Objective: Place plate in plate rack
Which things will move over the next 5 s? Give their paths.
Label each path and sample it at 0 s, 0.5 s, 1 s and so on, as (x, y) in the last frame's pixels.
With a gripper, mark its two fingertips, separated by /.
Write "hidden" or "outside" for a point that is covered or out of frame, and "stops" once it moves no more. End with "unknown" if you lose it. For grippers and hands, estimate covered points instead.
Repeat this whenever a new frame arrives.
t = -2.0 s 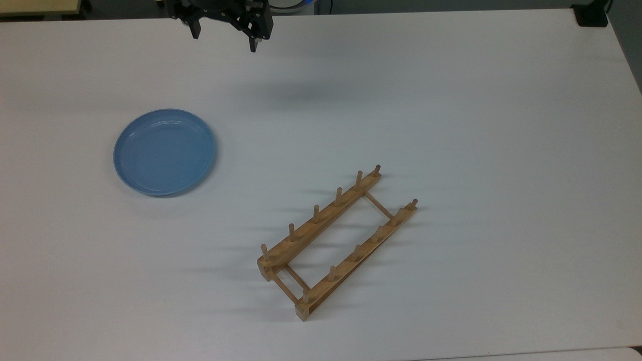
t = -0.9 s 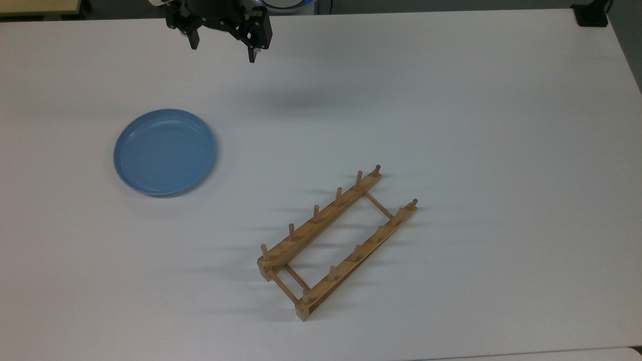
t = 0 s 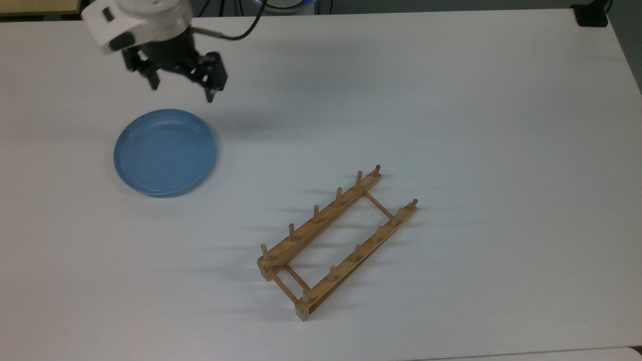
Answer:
blue plate: (164, 152) (164, 152) (164, 152) (164, 152) (165, 152) (167, 159) (161, 168) (150, 178) (167, 193) (213, 208) (252, 212)
gripper: (158, 88)/(208, 99) (112, 128)/(158, 132) (108, 149)/(148, 151) (108, 155)/(140, 158) (111, 160)/(132, 162) (119, 163)/(124, 163) (115, 162)/(119, 163) (96, 154)/(98, 154) (88, 176)/(91, 177) (132, 181)/(136, 181) (171, 178)/(175, 179)

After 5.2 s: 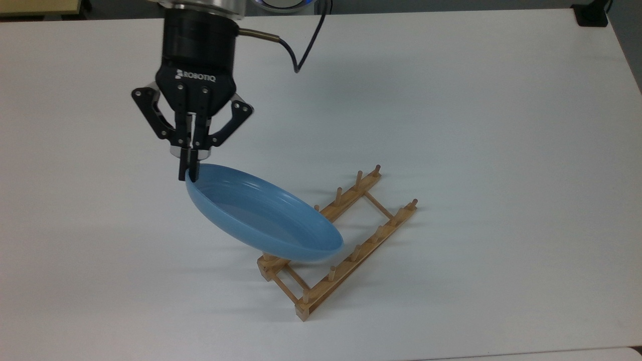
blue plate: (264, 213) (263, 230) (267, 234) (278, 237) stops
gripper: (184, 180)/(188, 180) (196, 191)/(200, 193) (199, 193)/(203, 194) (225, 201)/(228, 202) (218, 203)/(221, 204) (217, 205)/(220, 206) (220, 207)/(242, 214) (232, 194)/(292, 213) (268, 192)/(330, 213) (284, 137)/(334, 159) (225, 64)/(279, 71)

